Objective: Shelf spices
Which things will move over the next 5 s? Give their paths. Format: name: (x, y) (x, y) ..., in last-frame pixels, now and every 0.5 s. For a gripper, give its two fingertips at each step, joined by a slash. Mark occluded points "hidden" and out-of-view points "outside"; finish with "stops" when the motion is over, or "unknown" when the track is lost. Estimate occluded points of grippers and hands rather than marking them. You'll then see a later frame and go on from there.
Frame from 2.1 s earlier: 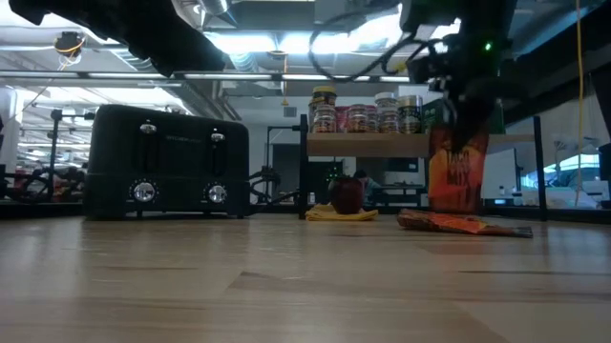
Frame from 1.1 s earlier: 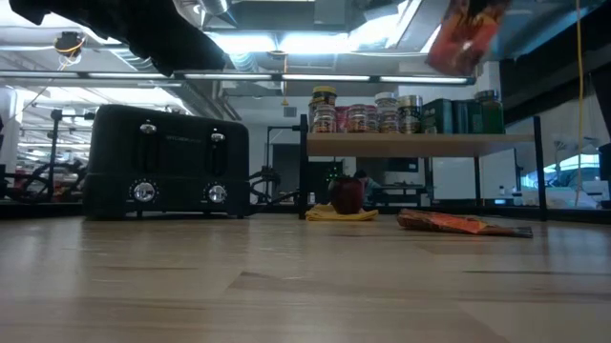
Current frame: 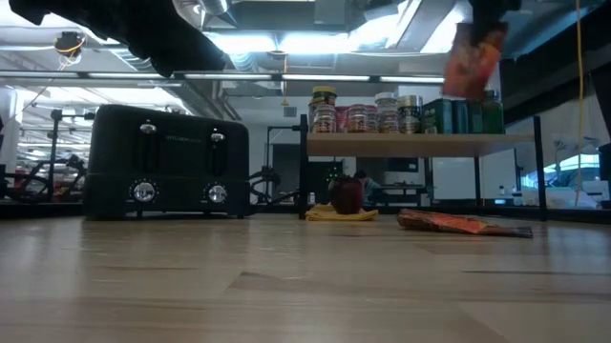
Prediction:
orange taco mix pouch: (474, 61) (497, 84) (498, 91) (499, 98) (506, 103) stops
orange taco mix pouch: (459, 224) (459, 224) (459, 224) (459, 224) (459, 224) (459, 224) (459, 224) (459, 224) (452, 222) (424, 221) (390, 221)
robot's left gripper: (223, 64)/(220, 55) (223, 63)/(221, 53) (223, 64)/(221, 53) (223, 64)/(221, 53) (223, 63)/(220, 53) (223, 64)/(221, 53) (223, 64)/(221, 54) (222, 65)/(219, 54) (225, 78)/(223, 68) stops
robot's right gripper: (472, 43)/(472, 43) (498, 69)/(498, 69) (501, 73)/(502, 73) (496, 82)/(496, 81) (506, 97)/(508, 95) (482, 73)/(490, 72) (454, 31)/(458, 41) (500, 138)/(499, 137) (481, 214)/(479, 209) (454, 230)/(454, 224) (412, 230)/(415, 224)

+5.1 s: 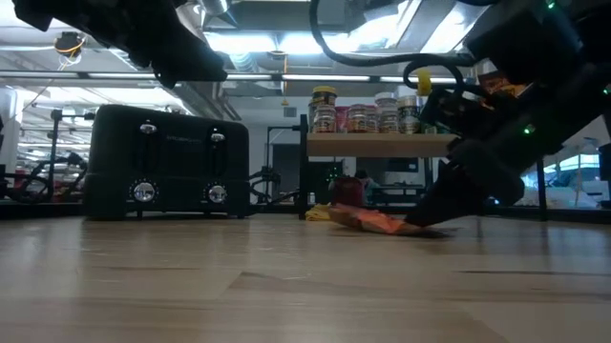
robot's left gripper: (225, 75)/(221, 65) (233, 79)/(231, 69) (272, 130)/(273, 125) (322, 185)/(327, 188) (320, 224)/(325, 229) (326, 191)/(328, 194) (320, 230)/(323, 236) stops
robot's right gripper: (409, 229)/(411, 224) (380, 203)/(380, 198) (422, 217)/(417, 205) (428, 222)/(423, 211) (436, 228)/(425, 216) (444, 217)/(427, 199) (471, 232)/(446, 212) (460, 228)/(440, 209) (461, 230)/(450, 216) (471, 220)/(478, 211) (446, 216)/(458, 224)

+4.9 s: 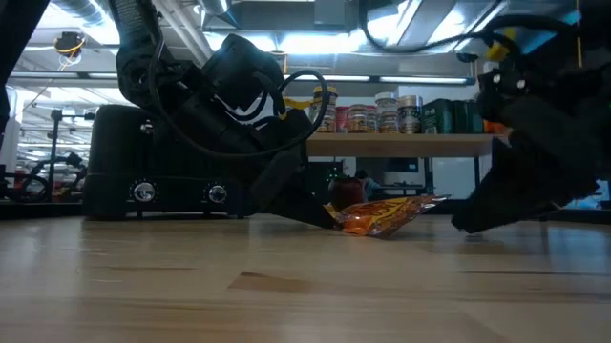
orange taco mix pouch: (385, 215) (385, 215) (384, 214) (395, 179) (423, 118) (439, 106) (411, 131) (380, 115) (376, 101) (410, 98) (517, 125)
robot's left gripper: (319, 231)/(324, 236) (320, 230)/(325, 235) (322, 229)/(327, 233) (316, 219)/(318, 224) (290, 145)/(291, 148) (318, 113)/(321, 112) (354, 116)/(359, 113) (367, 148)/(371, 146) (363, 156)/(366, 156) (294, 168)/(295, 171) (292, 156)/(290, 160)
robot's right gripper: (456, 226)/(467, 229) (425, 196)/(441, 212) (413, 207)/(424, 216) (413, 193)/(414, 194) (433, 57)/(433, 57) (465, 68)/(464, 69) (437, 86)/(437, 87) (399, 87)/(399, 87) (369, 92)/(369, 93) (424, 69)/(424, 69) (488, 55)/(487, 56)

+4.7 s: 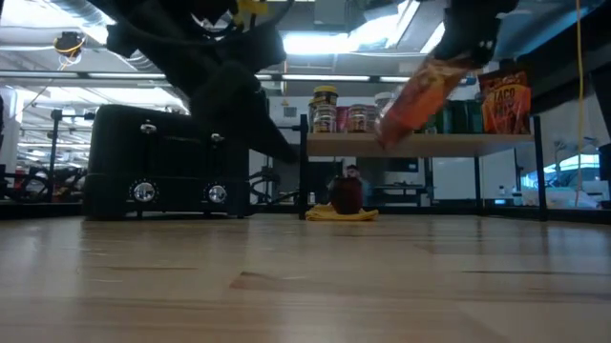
orange taco mix pouch: (423, 97) (579, 143) (511, 184) (487, 237) (492, 239) (503, 236) (509, 233) (511, 230) (511, 226) (470, 145) (388, 41)
robot's left gripper: (293, 157)/(293, 159) (299, 163)/(298, 167) (305, 164)/(304, 168) (309, 159)/(309, 162) (362, 181)/(363, 179) (385, 246)/(385, 256) (379, 283)/(379, 297) (383, 280)/(384, 294) (387, 276)/(389, 289) (351, 213)/(347, 216) (292, 35)/(277, 11)
robot's right gripper: (437, 61)/(437, 61) (564, 72)/(564, 73) (527, 124)/(529, 129) (486, 84)/(493, 117) (584, 175)/(556, 181) (590, 221)/(558, 222) outside/(609, 266) outside outside/(582, 235) (517, 104)/(513, 102) outside

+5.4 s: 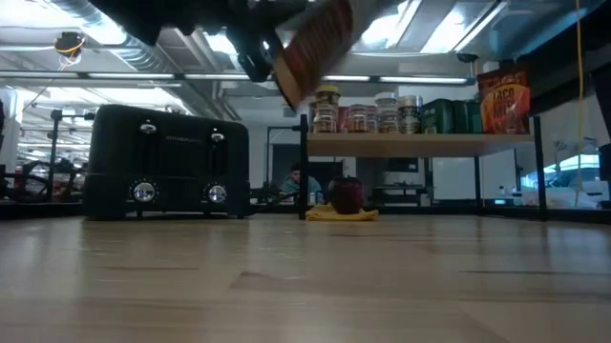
orange taco mix pouch: (327, 40) (279, 26) (232, 13) (202, 6) (238, 25) (271, 36) (289, 18) (313, 22) (330, 49) (346, 42) (412, 11)
robot's left gripper: outside outside outside outside outside (295, 6)/(295, 6) outside outside (340, 3)/(340, 1) (340, 6)/(340, 1) (294, 18)/(287, 1)
robot's right gripper: outside outside outside outside outside outside (521, 3)/(516, 41) (437, 7)/(447, 47) outside/(379, 11) outside outside

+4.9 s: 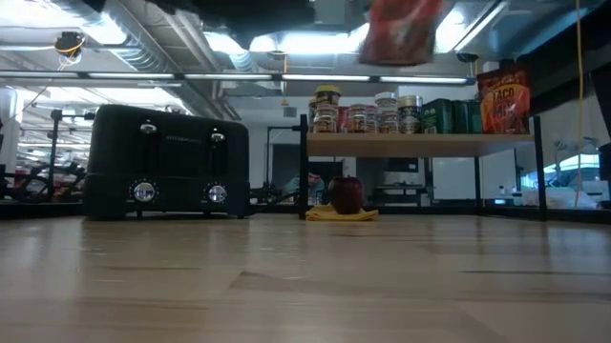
orange taco mix pouch: (407, 13) (432, 1) (456, 39) (481, 77) (494, 96) stops
robot's left gripper: (314, 9)/outside (237, 45)/(223, 29) (223, 66)/(209, 50) (225, 61)/(211, 44) (226, 59)/(212, 42) (228, 52)/(214, 35) stops
robot's right gripper: outside outside (456, 2)/(457, 2) (481, 59)/(482, 59) (486, 73)/(487, 72) (489, 78)/(490, 78) (485, 73)/(490, 72) (483, 73)/(492, 69) (471, 36)/(479, 37) (487, 95)/(493, 95) (492, 106)/(494, 106)

